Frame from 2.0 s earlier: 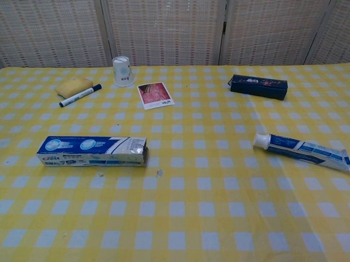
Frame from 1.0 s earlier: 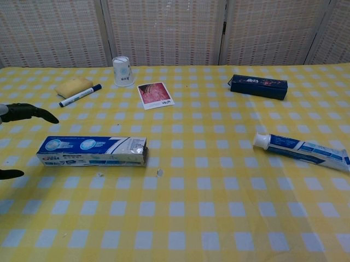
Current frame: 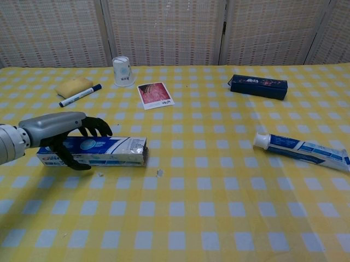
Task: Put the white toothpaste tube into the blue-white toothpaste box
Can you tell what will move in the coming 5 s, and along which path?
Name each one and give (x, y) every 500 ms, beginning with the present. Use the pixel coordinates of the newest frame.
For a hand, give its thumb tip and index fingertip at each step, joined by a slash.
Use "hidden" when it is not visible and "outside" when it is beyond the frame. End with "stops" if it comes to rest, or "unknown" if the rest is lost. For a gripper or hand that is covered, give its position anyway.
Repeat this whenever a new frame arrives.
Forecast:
blue-white toothpaste box: (92, 151) (92, 151) (92, 154) (91, 147) (85, 136) (61, 123) (47, 114) (35, 106) (28, 102) (24, 99) (21, 95)
white and blue toothpaste tube: (302, 151) (302, 151) (302, 151) (302, 151) (302, 151) (302, 151) (302, 151) (301, 151) (298, 151) (290, 146) (279, 122)
left robot hand: (91, 168)/(112, 135) (106, 165)/(120, 139) (114, 163)/(122, 137) (115, 158)/(123, 127) (110, 149)/(119, 113) (88, 134)/(95, 98) (74, 124)/(81, 90) (62, 116)/(67, 82) (55, 111)/(60, 78) (52, 108)/(56, 74) (49, 104)/(52, 71)
right robot hand: outside outside outside outside (342, 139)/(318, 104) (306, 146)/(289, 118) (291, 152)/(279, 127) (278, 153)/(269, 133) (270, 151)/(266, 135) (260, 142)/(262, 127) (262, 114)/(267, 94)

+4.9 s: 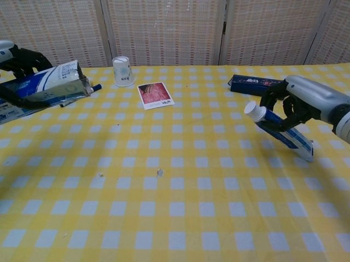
blue-white toothpaste box: (22, 96) (17, 94) (35, 109) (64, 126) (93, 126) (114, 119) (120, 116) (125, 118) (126, 115) (123, 107) (123, 100)
white and blue toothpaste tube: (281, 130) (271, 89) (249, 53) (224, 23) (206, 10) (197, 2) (188, 0) (175, 0) (165, 0) (159, 0) (158, 0)
left robot hand: (50, 104)/(54, 71) (44, 104)/(48, 70) (59, 115)/(62, 80) (89, 129)/(90, 90) (116, 127)/(112, 84) (134, 119)/(125, 74) (140, 114)/(128, 71) (144, 116)/(130, 72) (145, 112)/(130, 70) (138, 106)/(124, 65) (135, 101)/(122, 59)
right robot hand: (259, 123)/(262, 106) (275, 78)/(284, 43) (262, 21)/(271, 7) (239, 2)/(249, 0) (220, 0)/(230, 0) (207, 0)/(218, 0) (196, 0)/(207, 0) (183, 0)/(194, 0) (173, 0)/(183, 0) (168, 0)/(178, 0) (167, 0)/(176, 0)

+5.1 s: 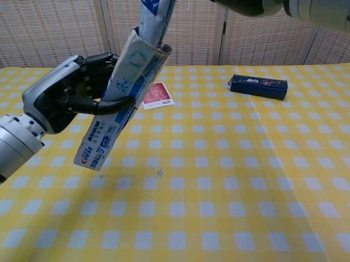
blue-white toothpaste box: (123, 98) (124, 84) (117, 67) (115, 69) (104, 80) (79, 96) (85, 108) (128, 140) (138, 169) stops
white and blue toothpaste tube: (158, 0) (151, 3) (139, 18) hidden hidden hidden hidden (124, 140) hidden hidden hidden
left robot hand: (135, 100)/(121, 58) (135, 86)/(117, 45) (126, 69)/(107, 28) (123, 62)/(94, 26) (111, 75)/(87, 34) (85, 97)/(78, 46) (91, 120)/(90, 74) (125, 147)/(130, 127) (138, 178)/(161, 132) (115, 168)/(145, 102) (17, 123)/(36, 51)
right robot hand: (167, 0)/(176, 0) (158, 0)/(165, 0) (150, 0)/(156, 0) (148, 0)/(133, 0) (171, 0)/(154, 0) outside outside outside outside outside (345, 18)/(349, 0)

